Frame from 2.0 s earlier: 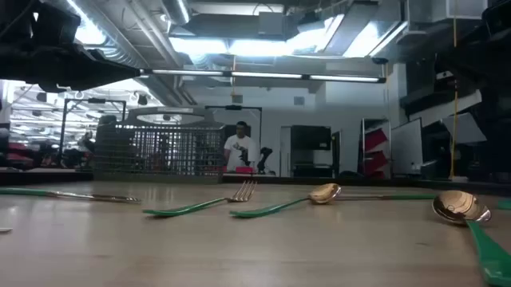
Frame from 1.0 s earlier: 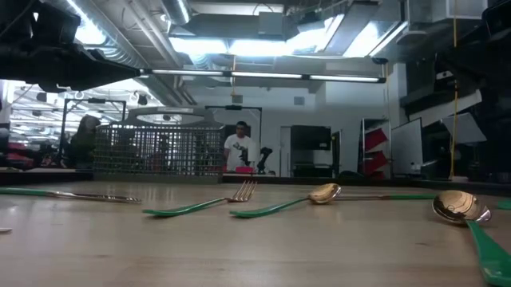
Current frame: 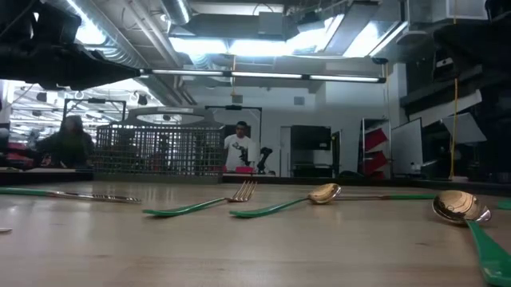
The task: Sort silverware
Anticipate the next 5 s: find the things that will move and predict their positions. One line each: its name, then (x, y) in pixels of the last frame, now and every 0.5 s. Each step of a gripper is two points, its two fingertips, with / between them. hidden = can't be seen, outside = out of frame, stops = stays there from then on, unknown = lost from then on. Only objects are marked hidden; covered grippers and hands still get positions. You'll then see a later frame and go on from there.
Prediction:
green-handled gold fork: (508, 204) (508, 204) (508, 204) (508, 204) (508, 204) (508, 204) (508, 204) (508, 204) (507, 201) (483, 175) (390, 99)
robot's right gripper: (442, 34)/(436, 37) (437, 32)/(432, 37) (449, 76)/(444, 78) outside/(501, 140) outside outside/(500, 191) outside/(509, 193) outside outside outside (406, 107)/(406, 107)

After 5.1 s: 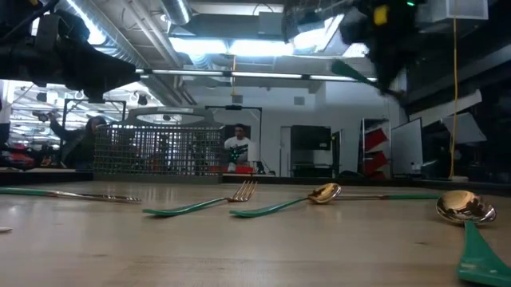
green-handled gold fork: (371, 84) (289, 11) (212, 11) (195, 16) (177, 22) (172, 31) (167, 24) (168, 28) (170, 32) (169, 34) (161, 31)
robot's left gripper: (139, 78)/(135, 71) (140, 62)/(137, 49) (150, 66)/(149, 51) (160, 66)/(159, 51) (165, 65)/(164, 50) (165, 65)/(164, 49) (165, 60)/(163, 44) (166, 58)/(165, 50) (166, 53)/(166, 53) (164, 44)/(164, 44) (158, 32)/(158, 32)
robot's right gripper: (373, 93)/(373, 93) (271, 37)/(271, 36) (203, 31)/(203, 31) (174, 42)/(174, 41) (162, 38)/(162, 37) (168, 41)/(168, 40) (159, 31)/(159, 30) (158, 32)/(158, 31) (159, 36)/(159, 33) (169, 46)/(169, 34) (219, 56)/(219, 46)

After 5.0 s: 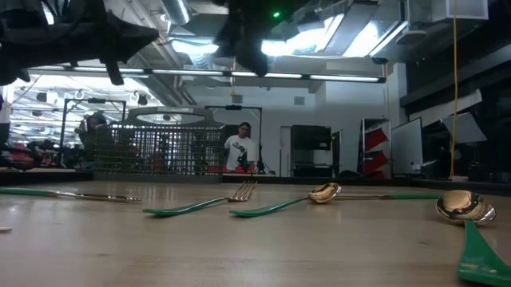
green-handled gold fork: (161, 31) (139, 22) (131, 70) (131, 93) (130, 116) (130, 140) stops
robot's left gripper: (158, 32)/(158, 32) (141, 23)/(141, 23) (121, 40)/(121, 40) (136, 81)/(136, 81) (140, 104)/(141, 104) (134, 77)/(144, 78) (155, 39)/(157, 28) (32, 97)/(47, 78) outside outside outside
robot's right gripper: (219, 56)/(219, 46) (283, 75)/(282, 71) (295, 104)/(295, 102) (287, 102)/(286, 101) stops

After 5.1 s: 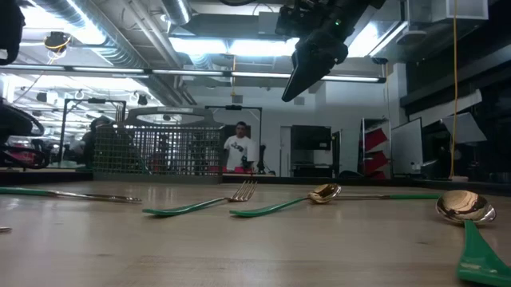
green-handled gold spoon: hidden hidden hidden (11, 172) (63, 137) (139, 83) (141, 69) (139, 111) (133, 131) stops
robot's left gripper: outside outside outside outside (99, 127)/(99, 126) (145, 74)/(145, 73) (136, 55)/(136, 55) (142, 102)/(143, 102) (149, 118)/(152, 118) stops
robot's right gripper: (286, 101)/(285, 101) (286, 101)/(285, 101) (290, 103)/(288, 103) (290, 104)/(288, 103) (291, 104)/(289, 103) (310, 81)/(309, 81) (315, 100)/(314, 99) (314, 113)/(311, 114) (318, 121)/(315, 122) (309, 114)/(306, 116) (239, 85)/(242, 89)

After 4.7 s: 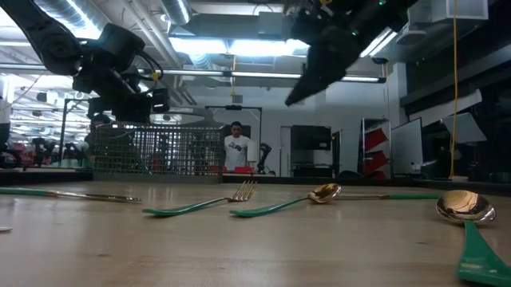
green-handled gold spoon: (132, 132) (132, 132) (132, 132) (132, 132) (130, 135) (133, 167) (132, 175) (132, 180) stops
robot's left gripper: (147, 119)/(150, 119) (147, 119)/(149, 119) (147, 119)/(149, 119) (148, 119)/(150, 119) (142, 120)/(144, 120) (137, 121)/(139, 120) (171, 117)/(172, 116) (170, 138)/(171, 138) (159, 163)/(161, 164) (153, 177)/(154, 180) (149, 187)/(150, 189)
robot's right gripper: (284, 101)/(283, 103) (216, 78)/(220, 84) (192, 104)/(198, 111) (169, 98)/(175, 105) (167, 99)/(173, 106) (170, 115)/(177, 122) (180, 133)/(185, 140) (222, 128)/(226, 131) (248, 87)/(250, 92) (274, 52)/(274, 57) (279, 56)/(279, 61)

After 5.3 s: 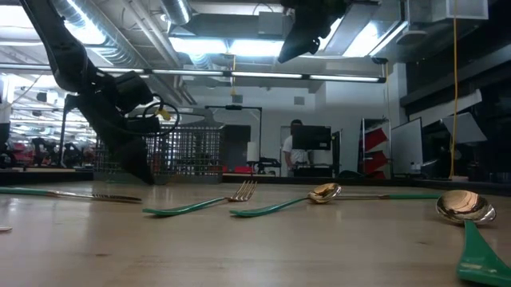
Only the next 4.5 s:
green-handled gold spoon: (132, 180) (132, 181) (134, 181) (137, 181) (139, 182) (156, 170) (185, 125) (182, 69) (172, 98) (166, 115)
robot's left gripper: (148, 189)/(148, 190) (147, 192)/(147, 192) (153, 186)/(153, 186) (152, 187)/(152, 187) (153, 187)/(153, 187) (167, 177)/(167, 176) (206, 119)/(206, 119) (182, 54)/(182, 54) (174, 90)/(174, 91) (176, 112)/(177, 112)
robot's right gripper: (280, 56)/(280, 61) (280, 56)/(280, 61) (281, 57)/(281, 62) (281, 57)/(281, 62) (281, 57)/(281, 62) (291, 58)/(291, 62) (323, 56)/(323, 58) (327, 100)/(328, 103) (313, 110)/(313, 116) (314, 113)/(314, 119)

